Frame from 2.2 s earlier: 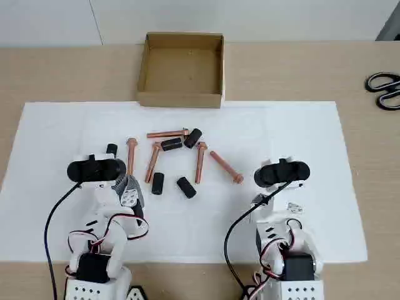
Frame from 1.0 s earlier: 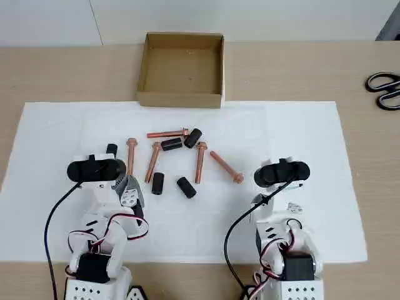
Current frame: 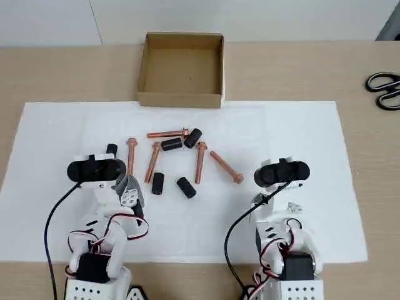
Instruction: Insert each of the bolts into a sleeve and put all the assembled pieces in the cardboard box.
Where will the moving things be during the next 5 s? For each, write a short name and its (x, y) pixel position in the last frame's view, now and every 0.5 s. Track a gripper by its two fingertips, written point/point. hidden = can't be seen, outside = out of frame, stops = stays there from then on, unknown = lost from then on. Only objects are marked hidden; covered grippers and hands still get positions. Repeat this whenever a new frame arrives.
black sleeve: (186, 187) (186, 187) (186, 187) (186, 187) (186, 187) (186, 187) hidden hidden hidden (186, 187) (208, 170)
left gripper: (127, 173)/(131, 174) (127, 173)/(131, 174) (128, 172)/(132, 172) (121, 157)/(127, 158) (113, 166)/(119, 167) (100, 173)/(106, 175) (96, 175)/(102, 175) (83, 175)/(89, 176) (69, 174)/(74, 173) (55, 171)/(60, 170) (66, 166)/(71, 165)
right gripper: (268, 176)/(273, 175) (268, 176)/(273, 174) (263, 179)/(279, 175) (255, 186)/(284, 179) (225, 189)/(253, 176) (196, 191)/(221, 174) (178, 196)/(203, 176) (174, 197)/(198, 177) (177, 195)/(196, 180) (180, 193)/(193, 183) (202, 174)/(214, 167)

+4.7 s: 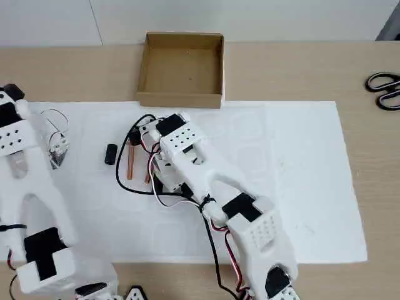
black sleeve: (186, 187) (222, 158) (258, 128) hidden (242, 154) (242, 154) (242, 154) (242, 156) (241, 159) (241, 153) (243, 142)
copper bolt: (131, 158) (131, 158) (131, 158) (131, 158) (131, 158) (131, 158) (131, 158) (130, 153) (128, 146) (128, 132) (125, 99)
left gripper: (49, 170)/(54, 169) (77, 163)/(83, 163) (105, 156)/(111, 157) (115, 137)/(121, 137) (121, 146)/(145, 146) (120, 149)/(143, 149) (118, 153)/(141, 152) (119, 148)/(138, 147) (122, 136)/(133, 137) (123, 120)/(131, 121) (117, 91)/(130, 93)
right gripper: (181, 192)/(192, 184) (216, 162)/(228, 156) (251, 131)/(265, 127) (233, 157)/(247, 152) (233, 152)/(249, 147) (233, 152)/(249, 147) (233, 152)/(249, 147) (233, 154)/(248, 149) (233, 158)/(248, 153) (233, 151)/(248, 146) (234, 138)/(250, 133)

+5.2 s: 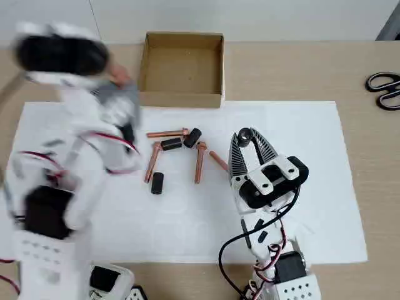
black sleeve: (245, 137) (217, 151) (212, 151) (216, 146) (217, 146) (217, 146) (217, 146) (217, 146) (217, 146) (217, 146) hidden
copper bolt: (123, 81) (173, 113) (198, 130) (209, 138) (199, 128) (201, 131) (203, 132) (204, 134) (205, 135) (211, 139) (214, 144)
left gripper: (112, 77)/(129, 79) (160, 107)/(176, 110) (186, 124)/(203, 129) (199, 131)/(217, 139) (188, 120)/(208, 127) (191, 123)/(211, 131) (193, 125)/(212, 133) (193, 127)/(213, 134) (194, 128)/(214, 136) (199, 132)/(219, 141) (206, 136)/(222, 147)
right gripper: (236, 134)/(252, 128) (207, 148)/(223, 141) (203, 148)/(218, 141) (207, 143)/(222, 136) stops

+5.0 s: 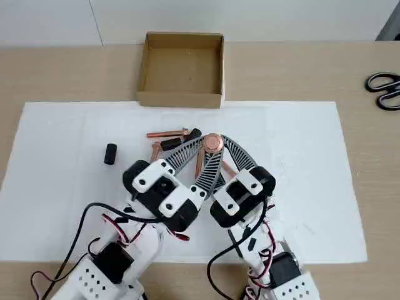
copper bolt: (214, 144) (212, 149) (216, 148) (230, 145) (253, 136) hidden hidden hidden hidden hidden hidden
left gripper: (206, 136)/(222, 147) (204, 141)/(221, 151) (178, 121)/(211, 138) (129, 110)/(156, 117) (100, 123)/(105, 123) (104, 133)/(108, 133) (105, 135)/(109, 135) (105, 135)/(109, 135) (105, 135)/(109, 135) (106, 136)/(110, 136) (107, 139)/(111, 139)
right gripper: (207, 143)/(222, 135) (204, 144)/(220, 136) (207, 146)/(222, 138) (221, 144)/(238, 137) (242, 133)/(259, 127) (239, 123)/(254, 117) (224, 94)/(237, 88) (198, 68)/(210, 62) (191, 77)/(202, 72) (190, 79)/(204, 71) (190, 78)/(208, 68)

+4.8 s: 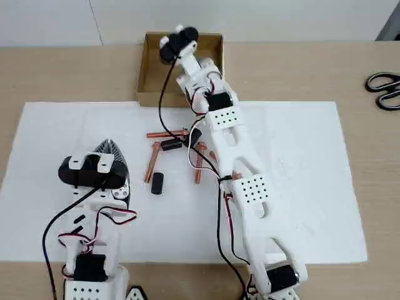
left gripper: (107, 139)/(111, 139) (107, 139)/(111, 139) (107, 139)/(111, 139) (107, 139)/(111, 139) (72, 161)/(77, 160) (40, 178)/(45, 176) (35, 179)/(40, 178) (35, 179)/(40, 178) (35, 179)/(40, 178) (35, 179)/(40, 178) (86, 169)/(91, 169)
right gripper: (188, 80)/(206, 69) (193, 76)/(212, 65) (191, 91)/(210, 83) (189, 109)/(210, 104) (172, 140)/(193, 136) (151, 164)/(171, 160) (145, 177)/(166, 173) (144, 188)/(166, 183) (147, 188)/(162, 183) (149, 185)/(162, 180) (156, 160)/(169, 156)

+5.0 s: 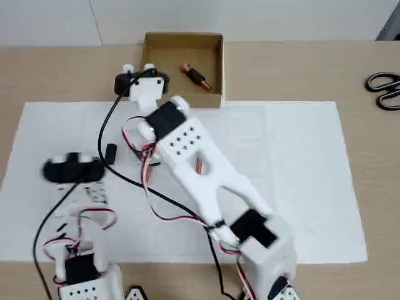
black sleeve: hidden hidden (232, 127) (235, 159) (256, 155) (255, 157) (255, 158) (246, 154) (236, 149) (219, 150) (213, 148)
copper bolt: (152, 162) (152, 162) (152, 162) (152, 162) (152, 162) (152, 162) (151, 162) (145, 152) (139, 107) (156, 81) (173, 96)
left gripper: (86, 169)/(91, 169) (91, 167)/(96, 167) (93, 146)/(100, 147) (132, 142)/(148, 146) (142, 148)/(161, 152) (144, 152)/(162, 156) (147, 155)/(159, 158) (143, 141)/(151, 143) (132, 97)/(144, 97) (142, 73)/(158, 73) (156, 91)/(176, 89)
right gripper: (156, 160)/(169, 156) (194, 130)/(209, 127) (224, 129)/(240, 126) (226, 155)/(242, 151) (247, 152)/(264, 149) (246, 155)/(263, 152) (246, 156)/(262, 152) (237, 152)/(254, 148) (227, 148)/(243, 141) (210, 148)/(225, 141) (204, 146)/(219, 138)

